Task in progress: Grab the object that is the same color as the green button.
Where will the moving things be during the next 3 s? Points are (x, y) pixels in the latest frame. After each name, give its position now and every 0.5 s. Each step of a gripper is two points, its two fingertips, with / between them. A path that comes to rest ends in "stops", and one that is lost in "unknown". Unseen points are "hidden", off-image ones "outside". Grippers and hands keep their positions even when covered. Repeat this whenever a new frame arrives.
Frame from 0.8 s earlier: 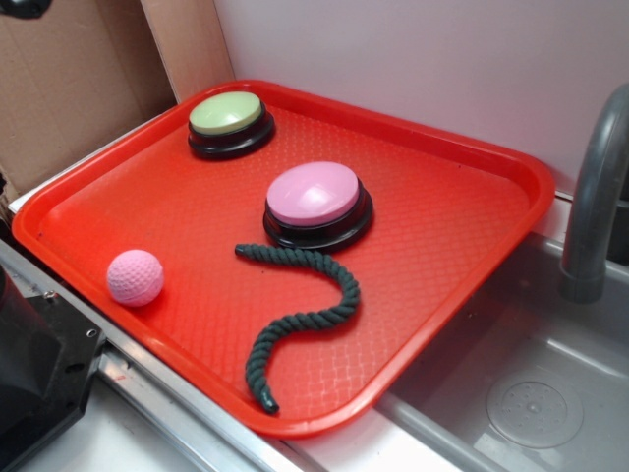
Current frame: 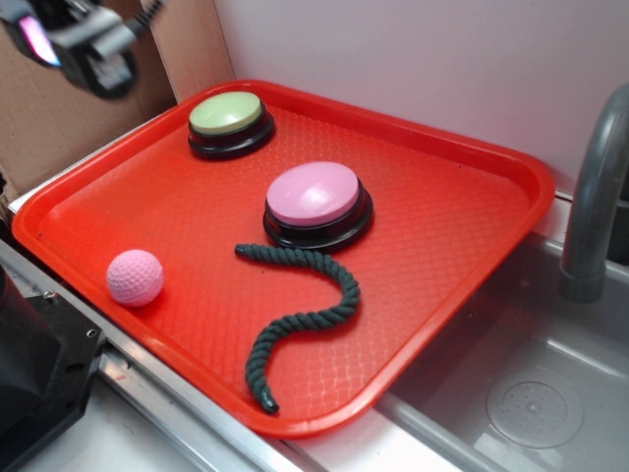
dark green rope: (306, 317) (306, 317) (306, 317) (306, 317) (304, 313) (287, 301) (276, 239)
robot's right gripper: (73, 66)/(119, 88) (200, 202)/(262, 231) (246, 278)/(308, 315) (270, 309)/(330, 349) (281, 321)/(324, 348) (270, 321)/(294, 334) (247, 206)/(266, 214)

